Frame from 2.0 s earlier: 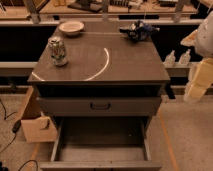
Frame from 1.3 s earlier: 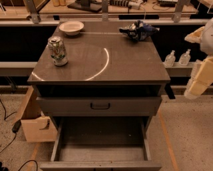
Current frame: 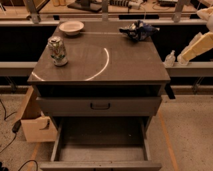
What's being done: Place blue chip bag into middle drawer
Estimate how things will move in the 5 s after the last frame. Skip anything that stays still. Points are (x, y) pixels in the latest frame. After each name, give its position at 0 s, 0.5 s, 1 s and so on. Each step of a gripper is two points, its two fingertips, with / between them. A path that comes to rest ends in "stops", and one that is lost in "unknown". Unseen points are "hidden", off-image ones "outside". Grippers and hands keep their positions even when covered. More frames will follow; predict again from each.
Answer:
blue chip bag: (139, 31) (139, 31) (139, 31) (139, 31) (139, 31) (137, 31) (134, 31) (130, 32) (138, 28) (151, 24) (164, 23)
robot gripper with yellow fingers: (180, 60)/(198, 13) (172, 57)/(194, 14) (160, 53)/(185, 17) (148, 49)/(175, 19) (138, 44)/(164, 18) (130, 41)/(152, 19) (122, 38)/(139, 20) (125, 33)/(133, 22) (136, 24)/(141, 17) (151, 16)/(154, 12) (165, 13)/(168, 7)

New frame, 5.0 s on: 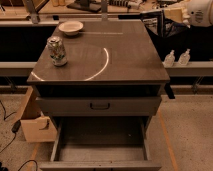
blue chip bag: (164, 23) (160, 29) (151, 37) (139, 46) (128, 55) (128, 54) (121, 62) (99, 95) (85, 115) (84, 123) (85, 123)
robot gripper with yellow fingers: (165, 13)/(168, 7) (161, 21)/(164, 16) (152, 30)/(156, 24) (141, 39)/(145, 33) (130, 47)/(134, 41) (129, 46)/(134, 40) (123, 55)/(128, 48) (104, 89)/(108, 82) (90, 110)/(93, 104) (88, 118)/(91, 112) (89, 119)/(92, 113)

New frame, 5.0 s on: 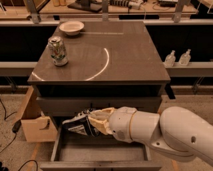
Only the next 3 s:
blue chip bag: (85, 123) (88, 125) (88, 131) (88, 137) (89, 141) (92, 153) (93, 152)
robot gripper with yellow fingers: (89, 119)/(92, 113) (91, 122)/(94, 116) (91, 127)/(94, 122) (90, 133)/(93, 128) (91, 137)/(94, 132) (88, 140)/(98, 130) (93, 141)/(104, 130)

